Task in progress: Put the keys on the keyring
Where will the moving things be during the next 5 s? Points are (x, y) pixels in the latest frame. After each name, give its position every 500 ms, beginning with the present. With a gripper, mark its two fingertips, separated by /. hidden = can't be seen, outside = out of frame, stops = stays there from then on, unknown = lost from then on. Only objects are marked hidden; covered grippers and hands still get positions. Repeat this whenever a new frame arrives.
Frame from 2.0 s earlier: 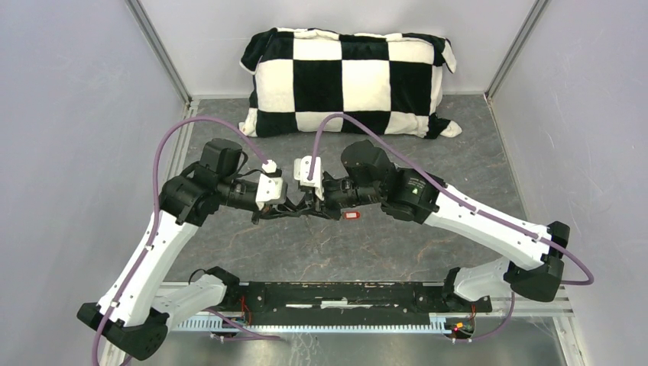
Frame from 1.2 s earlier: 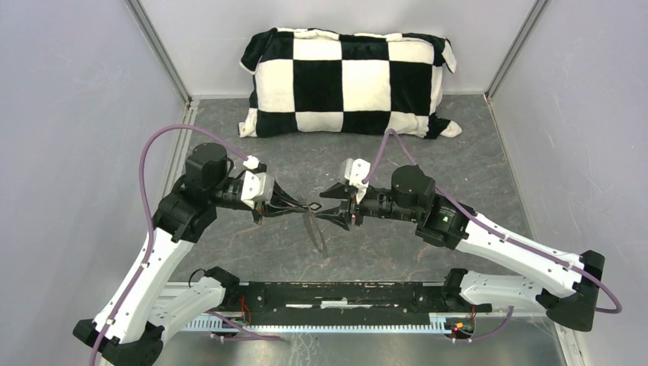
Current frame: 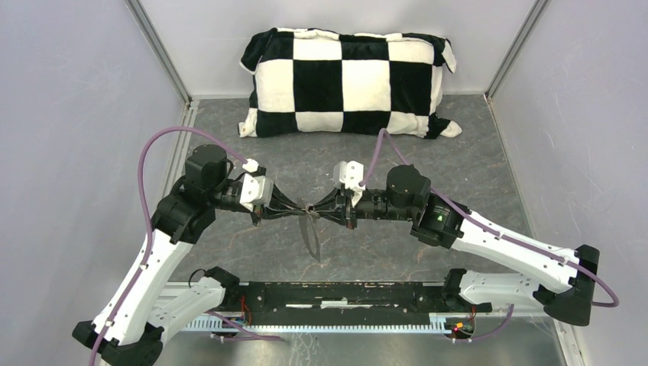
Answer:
large metal keyring plate: (310, 235) (312, 224) (314, 212) (316, 201) (314, 196) (312, 191) (309, 187) (308, 192) (306, 197) (303, 201) (299, 205)
key with black tag: (311, 209) (312, 201) (312, 193) (313, 184) hidden hidden hidden hidden hidden hidden hidden
robot's left gripper: (306, 212)/(306, 212) (305, 197)/(305, 197) (304, 183)/(304, 183) (304, 182)/(304, 182) (304, 181)/(304, 181) (291, 159)/(303, 193) (286, 188)/(289, 220) (299, 212)/(293, 225) (300, 209)/(299, 210) stops
robot's right gripper: (308, 212)/(308, 210) (332, 201)/(349, 170) (341, 207)/(360, 182) (322, 222)/(333, 191) (312, 206)/(312, 205) (318, 191)/(318, 191) (315, 191)/(315, 191) (310, 195)/(310, 195) (310, 200)/(310, 200) (310, 202)/(315, 202) (341, 198)/(351, 178)

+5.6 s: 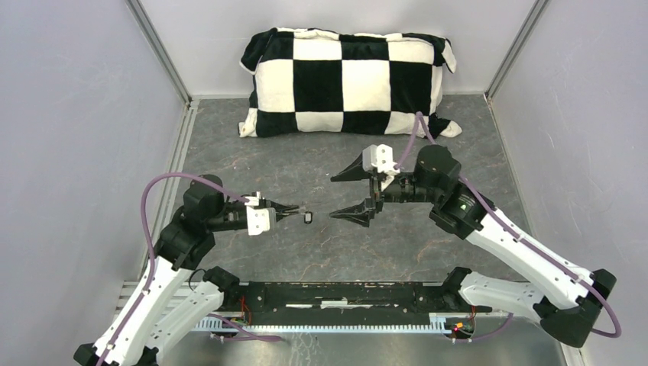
large metal keyring plate: (294, 210) (287, 195) (287, 192) (288, 192) (289, 191) (298, 202) (312, 222) (311, 230) (304, 238) (300, 244) (300, 244)
key with black tag: (308, 216) (299, 197) (299, 192) (297, 190) hidden hidden hidden hidden hidden hidden hidden
robot's left gripper: (299, 210)/(299, 210) (293, 190)/(293, 190) (291, 188)/(291, 188) (290, 189)/(290, 189) (289, 190)/(289, 190) (286, 189)/(294, 214) (288, 200)/(293, 229) (296, 211)/(297, 232) (298, 222)/(298, 229) (298, 228)/(298, 230) (298, 221)/(298, 235)
robot's right gripper: (330, 214)/(330, 181) (311, 217)/(315, 195) (298, 204)/(302, 184) (291, 201)/(295, 186) (290, 191)/(290, 191) (288, 188)/(288, 188) (305, 213)/(305, 213) (301, 225)/(301, 225) (295, 227)/(295, 227) (296, 230)/(296, 230) (299, 230)/(299, 230)

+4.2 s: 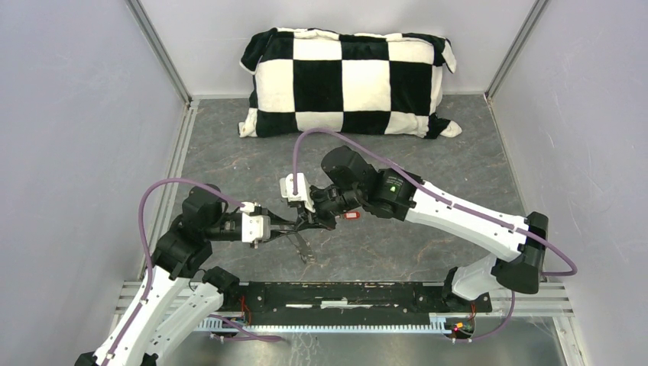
key with black tag: hidden hidden hidden hidden (315, 246) (308, 263) (307, 252) (296, 262) stops
robot's right gripper: (295, 228)/(295, 228) (296, 230)/(296, 230) (299, 230)/(299, 230) (299, 228)/(299, 228) (297, 225)/(297, 225) (297, 226)/(297, 226) (295, 227)/(295, 216) (311, 234)/(309, 208) (302, 243)/(298, 222) (300, 240)/(297, 227) (299, 238)/(296, 224)

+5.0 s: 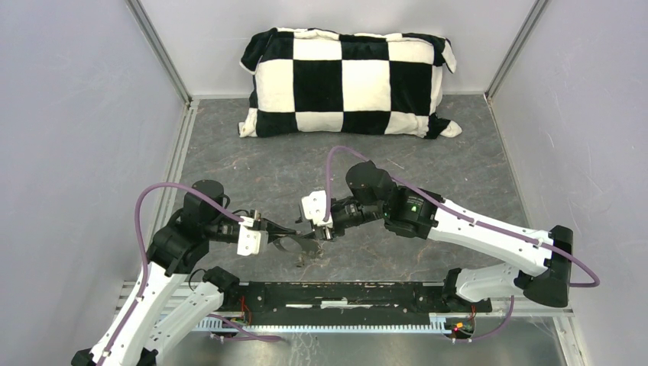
large metal keyring plate: (297, 246) (297, 246) (298, 242) (298, 242) (298, 244) (303, 241) (300, 240) (302, 232) (310, 214) (301, 213) (292, 213)
key with black tag: (300, 263) (300, 262) (307, 257) (302, 259) (297, 262) (308, 262) (313, 256) (319, 245) (320, 228) hidden hidden
robot's left gripper: (296, 233)/(296, 233) (296, 233)/(296, 233) (296, 218)/(294, 244) (288, 227)/(289, 231) (294, 234)/(293, 244) (297, 226)/(296, 240) (296, 225)/(296, 243) (296, 212)/(299, 245) (285, 194)/(296, 227) (295, 202)/(305, 227) (296, 208)/(297, 211)
robot's right gripper: (299, 238)/(296, 224) (299, 236)/(297, 228) (297, 230)/(297, 230) (301, 231)/(301, 231) (299, 231)/(299, 231) (298, 230)/(298, 230) (297, 230)/(297, 230) (295, 219)/(295, 219) (297, 198)/(297, 198) (292, 196)/(292, 196) (290, 199)/(290, 199)

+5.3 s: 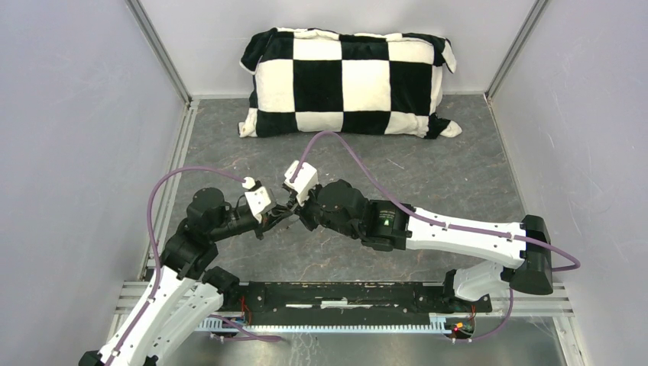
large metal keyring plate: (288, 213) (289, 213) (286, 215) (282, 218) (277, 221) (277, 218) (286, 232) (299, 246) (302, 250) (302, 254) (302, 256)
key with black tag: hidden hidden hidden hidden (282, 223) (281, 213) (307, 249) (315, 259) (319, 263) (319, 265) (309, 265)
robot's left gripper: (293, 211)/(293, 211) (290, 214)/(290, 214) (288, 215)/(288, 215) (288, 216)/(288, 216) (289, 215)/(290, 219) (290, 217)/(290, 217) (295, 214)/(297, 234) (296, 221)/(296, 240) (297, 228)/(297, 244) (298, 240)/(298, 242) (297, 244)/(296, 250)
robot's right gripper: (289, 202)/(289, 202) (290, 207)/(290, 207) (290, 210)/(290, 210) (289, 209)/(289, 209) (289, 206)/(289, 206) (295, 207)/(295, 207) (301, 199)/(301, 199) (301, 222)/(301, 222) (296, 237)/(296, 237) stops

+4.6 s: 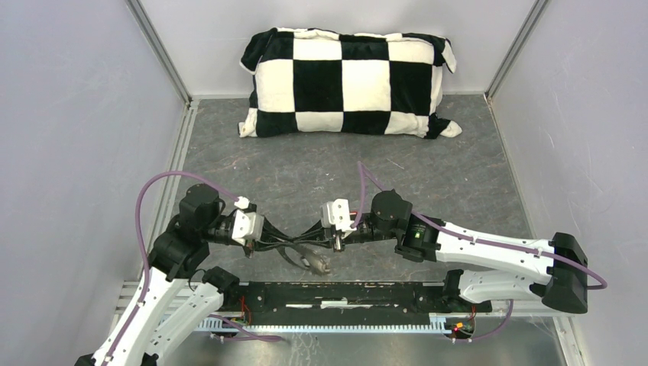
large metal keyring plate: (302, 255) (302, 256) (303, 257) (295, 245) (286, 242) (283, 245) stops
key with black tag: (319, 265) (306, 265) (314, 274) hidden (296, 241) (296, 252) stops
robot's left gripper: (297, 243)/(297, 243) (298, 244)/(297, 249) (297, 247)/(297, 247) (290, 246)/(290, 246) (286, 243)/(286, 243) stops
robot's right gripper: (293, 239)/(293, 239) (292, 239)/(292, 239) (291, 241)/(291, 241) (294, 246)/(292, 227) (319, 207)/(327, 188) (343, 217)/(352, 208) (340, 220)/(351, 216) (344, 215)/(353, 213) (343, 214)/(351, 212) (341, 211)/(347, 210) (340, 209)/(344, 208)

